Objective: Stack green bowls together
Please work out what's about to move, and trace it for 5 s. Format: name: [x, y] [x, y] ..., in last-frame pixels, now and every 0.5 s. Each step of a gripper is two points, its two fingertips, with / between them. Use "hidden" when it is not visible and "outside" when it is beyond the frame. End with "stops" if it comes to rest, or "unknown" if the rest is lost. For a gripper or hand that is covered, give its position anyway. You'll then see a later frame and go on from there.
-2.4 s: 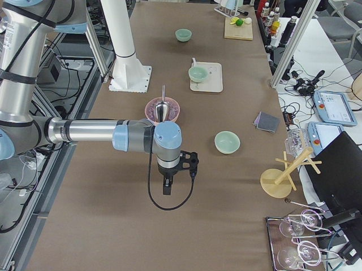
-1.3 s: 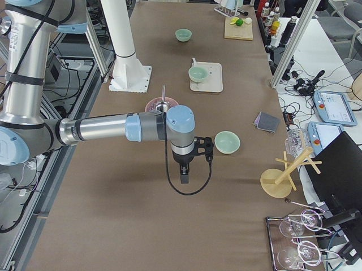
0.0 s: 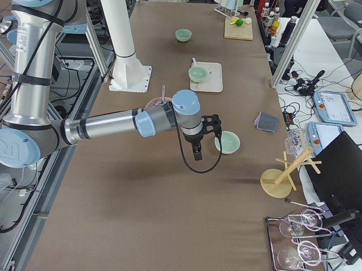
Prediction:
light green bowl: [183, 35] [183, 35] [183, 35] [183, 35] [183, 35] [183, 35] [187, 36] [191, 38] [196, 40] [197, 48] [198, 57]
robot's left gripper: outside/[205, 2] [195, 12]/[193, 16] [189, 22]/[187, 26] [186, 27]/[184, 30] [186, 28]/[183, 30] [185, 29]/[183, 31] [184, 30]/[184, 30] [187, 29]/[186, 29] [197, 35]/[197, 35] [202, 41]/[202, 41] [198, 52]/[198, 53]

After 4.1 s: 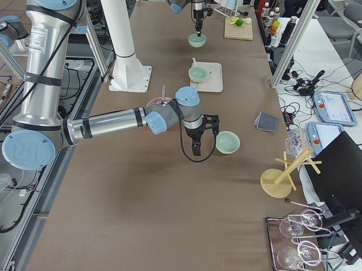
light green bowl: [197, 41] [197, 49] [198, 58] [198, 66] [198, 68] [197, 70] [198, 71] stops
robot's left gripper: [198, 36]/[198, 36] [202, 42]/[201, 42] [198, 53]/[198, 54] [198, 59]/[198, 60] [197, 62]/[196, 62] [197, 63]/[197, 63] [197, 65]/[197, 65] stops

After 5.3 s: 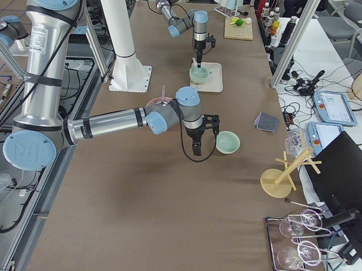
robot's left gripper: [198, 63]/[198, 67] [202, 52]/[202, 58] [210, 31]/[208, 37] [214, 6]/[210, 12] outside/[205, 5] outside/[202, 1] outside/[202, 1] outside/[200, 3] outside/[199, 4] stops
robot's right gripper: [200, 139]/[199, 155] [200, 139]/[199, 155] [199, 139]/[199, 155] [199, 140]/[198, 156] [198, 141]/[198, 157] [198, 141]/[197, 157] [197, 142]/[197, 157] [206, 143]/[207, 158] [221, 141]/[222, 155] [223, 141]/[223, 153] [223, 147]/[223, 156]

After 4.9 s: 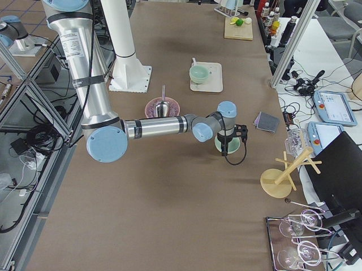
light green bowl: [227, 142] [227, 136] [226, 130] [226, 111] [223, 86] [213, 75] [204, 65] [202, 67] [201, 68] stops
robot's right gripper: [223, 147]/[223, 155] [222, 151]/[221, 156] [224, 146]/[224, 146] [227, 118]/[227, 119] [222, 90]/[222, 91] [210, 76]/[210, 77] [203, 71]/[203, 71] [201, 72]/[201, 73] [200, 73]/[200, 74] stops

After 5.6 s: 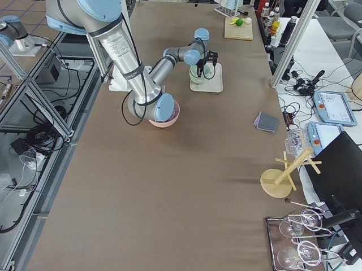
robot's right gripper: [199, 76]/[199, 77] [198, 76]/[198, 77] [198, 77]/[198, 77] [198, 77]/[198, 77] [199, 73]/[198, 79] [202, 69]/[201, 79] [208, 75]/[206, 86] [214, 84]/[212, 95] [215, 97]/[215, 110] [217, 104]/[216, 117] [218, 111]/[217, 123]

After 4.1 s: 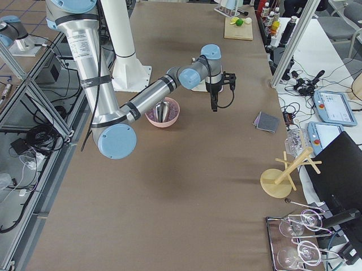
robot's right gripper: [216, 98]/[215, 111] [217, 104]/[216, 117] [218, 111]/[217, 123] [218, 111]/[216, 123] [219, 109]/[217, 122] [219, 109]/[218, 121] [218, 107]/[218, 119] [218, 107]/[217, 119] [219, 104]/[219, 116] [218, 103]/[218, 115] [216, 106]/[216, 118]

